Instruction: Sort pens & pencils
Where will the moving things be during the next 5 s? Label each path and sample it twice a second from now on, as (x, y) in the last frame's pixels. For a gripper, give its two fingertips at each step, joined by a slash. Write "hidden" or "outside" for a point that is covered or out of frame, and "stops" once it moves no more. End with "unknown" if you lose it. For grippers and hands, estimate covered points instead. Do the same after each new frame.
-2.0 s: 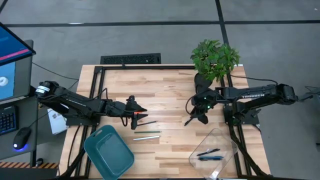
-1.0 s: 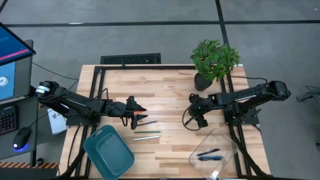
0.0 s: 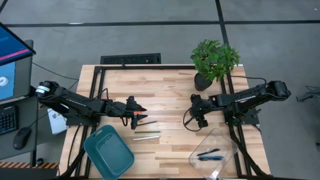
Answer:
robot's right gripper: (192, 118)/(190, 112) (187, 120)/(185, 115) (189, 122)/(188, 117) (190, 123)/(188, 117) (190, 123)/(189, 117) (190, 123)/(188, 117) (186, 123)/(185, 118) stops

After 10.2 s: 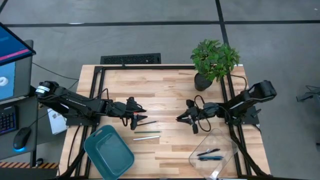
black pen: (187, 118) (185, 115) (186, 120) (195, 137) (208, 153) (214, 159) (212, 159) (210, 159) (209, 159) (207, 161) (207, 164)
robot's right gripper: (178, 121)/(177, 118) (174, 118)/(173, 115) (174, 119)/(174, 117) (183, 142)/(182, 139) (204, 166)/(201, 164) (209, 169)/(206, 167) (208, 169)/(205, 166) (204, 166)/(202, 163) (203, 166)/(201, 164) (202, 166)/(199, 163) (204, 168)/(201, 165)

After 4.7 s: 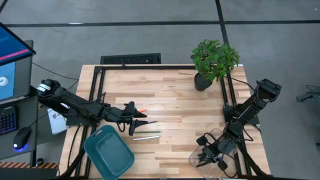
robot's left gripper: (147, 117)/(148, 122) (147, 117)/(148, 122) (147, 117)/(148, 122) (147, 117)/(148, 123) (145, 114)/(146, 119) (140, 105)/(142, 110) (140, 108)/(141, 113) (139, 106)/(141, 111) (143, 107)/(144, 112) stops
robot's right gripper: (202, 166)/(199, 162) (209, 169)/(205, 166) (197, 151)/(195, 147) (181, 123)/(181, 119) (177, 110)/(177, 107) (176, 105)/(177, 101) stops

